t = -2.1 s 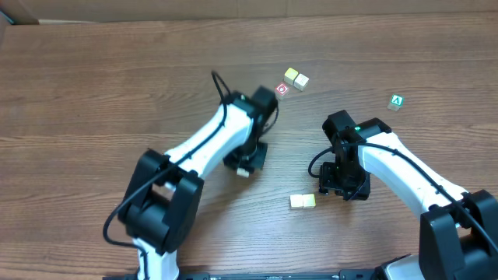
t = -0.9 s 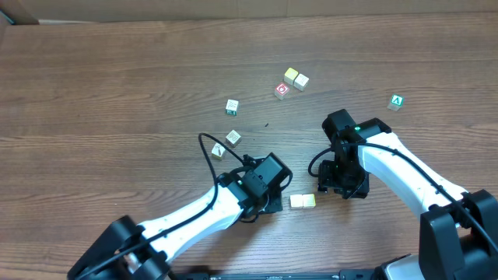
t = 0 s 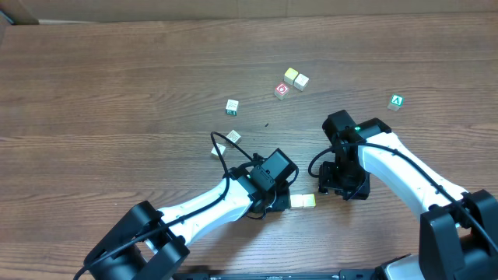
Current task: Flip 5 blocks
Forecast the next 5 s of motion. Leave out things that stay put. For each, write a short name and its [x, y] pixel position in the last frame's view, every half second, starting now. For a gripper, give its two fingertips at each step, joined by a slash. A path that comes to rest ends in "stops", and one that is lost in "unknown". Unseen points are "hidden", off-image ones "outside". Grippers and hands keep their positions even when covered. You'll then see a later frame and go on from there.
white wooden block: hidden hidden hidden hidden hidden [271, 205] hidden [282, 205] [284, 205] hidden hidden
robot's left gripper: [277, 203]/[282, 202] [273, 207]/[277, 206] [268, 210]/[278, 209] [262, 209]/[281, 209] [264, 196]/[264, 196] [255, 203]/[255, 203] [264, 209]/[264, 209] [272, 206]/[272, 206] [276, 204]/[276, 204] [281, 227]/[282, 227] [288, 226]/[288, 226]

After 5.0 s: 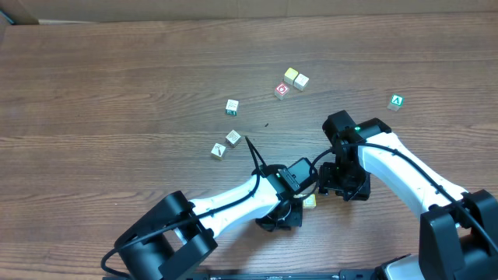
robot's left gripper: [288, 226]/[288, 226] [288, 220]/[288, 220] [289, 217]/[289, 217] [291, 216]/[291, 216] [271, 213]/[274, 213] [208, 164]/[238, 157] [210, 152]/[235, 157] [220, 151]/[228, 153] [217, 158]/[222, 159] [244, 199]/[249, 200] [262, 203]/[266, 203]

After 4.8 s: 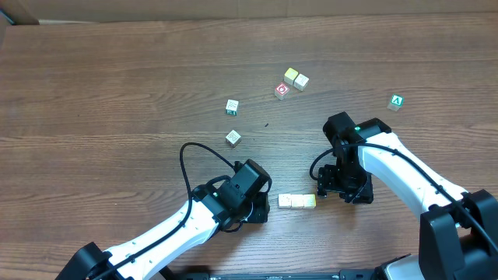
robot's left gripper: [259, 207]/[264, 207] [267, 203]/[271, 203] [265, 204]/[279, 203] [266, 204]/[277, 204] [259, 205]/[262, 205] [252, 201]/[252, 201] [262, 199]/[263, 199] [266, 199]/[266, 199] [264, 202]/[264, 202] [267, 209]/[267, 209] [270, 208]/[270, 208]

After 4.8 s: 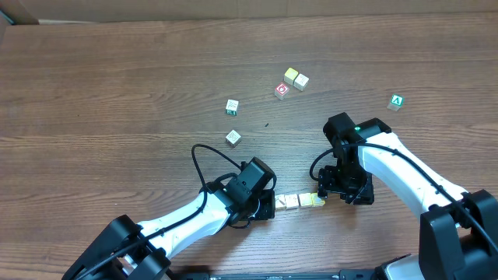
robot's left gripper: [271, 208]/[271, 208] [269, 205]/[269, 205] [272, 201]/[272, 201] [273, 201]/[274, 201] [274, 201]/[274, 201] [274, 201]/[274, 201] [240, 167]/[259, 165] [233, 130]/[251, 134] [222, 129]/[241, 138] [226, 132]/[236, 137] [230, 136]/[231, 137]

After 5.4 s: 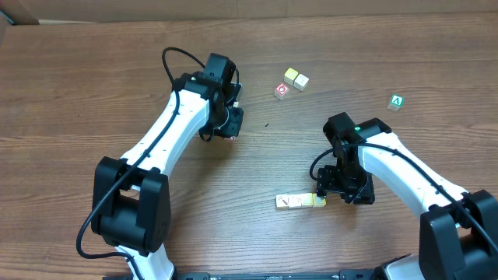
white block with line drawing: [230, 134] hidden hidden hidden hidden hidden hidden hidden hidden [267, 203] [268, 203]
robot's left gripper: [229, 129]/[230, 130] [232, 131]/[234, 131] [251, 193]/[253, 193] [258, 208]/[260, 208] [267, 202]/[268, 202] [267, 202]/[270, 201] [266, 202]/[271, 201] [261, 205]/[272, 204] [263, 199]/[277, 198] [256, 207]/[256, 207] [254, 206]/[254, 206]

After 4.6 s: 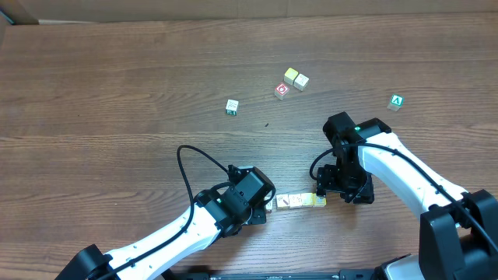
robot's left gripper: [254, 207]/[254, 207] [256, 204]/[257, 204] [260, 202]/[260, 202] [259, 203]/[259, 203] [264, 223]/[264, 223] [270, 220]/[270, 220] [272, 217]/[272, 217] [272, 215]/[272, 215] [274, 213]/[274, 213] [275, 217]/[275, 217] [244, 204]/[244, 204]

